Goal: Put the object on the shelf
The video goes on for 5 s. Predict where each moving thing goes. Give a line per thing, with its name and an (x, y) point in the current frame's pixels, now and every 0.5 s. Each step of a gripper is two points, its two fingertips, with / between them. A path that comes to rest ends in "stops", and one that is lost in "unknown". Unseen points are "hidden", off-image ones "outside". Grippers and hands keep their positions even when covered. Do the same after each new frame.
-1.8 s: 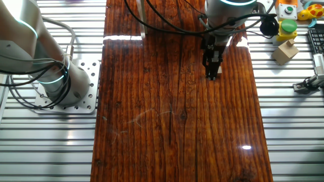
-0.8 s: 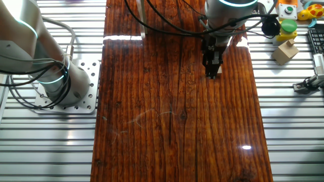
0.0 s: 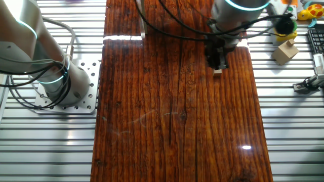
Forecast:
gripper: (209, 65)/(209, 67) (218, 68)/(218, 69) (215, 63)/(218, 75) (218, 62)/(222, 76) (220, 63)/(223, 77) (219, 63)/(223, 76) (219, 63)/(223, 76) (219, 63)/(223, 77) (218, 65)/(222, 78) (217, 67)/(220, 78) (219, 68)/(221, 74)

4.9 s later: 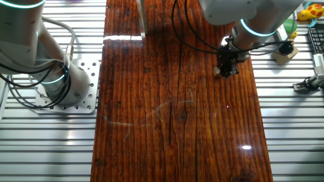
small wooden block: (218, 72) (222, 58) (220, 37) (217, 5) (216, 4) (217, 3) hidden hidden hidden hidden hidden
gripper: (218, 69)/(220, 76) (222, 55)/(223, 62) (221, 29)/(222, 37) (219, 2)/(219, 9) (218, 1)/(219, 9) (218, 1)/(220, 9) outside outside outside outside outside

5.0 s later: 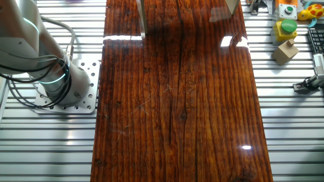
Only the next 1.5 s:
gripper: outside outside outside (213, 12)/(213, 13)

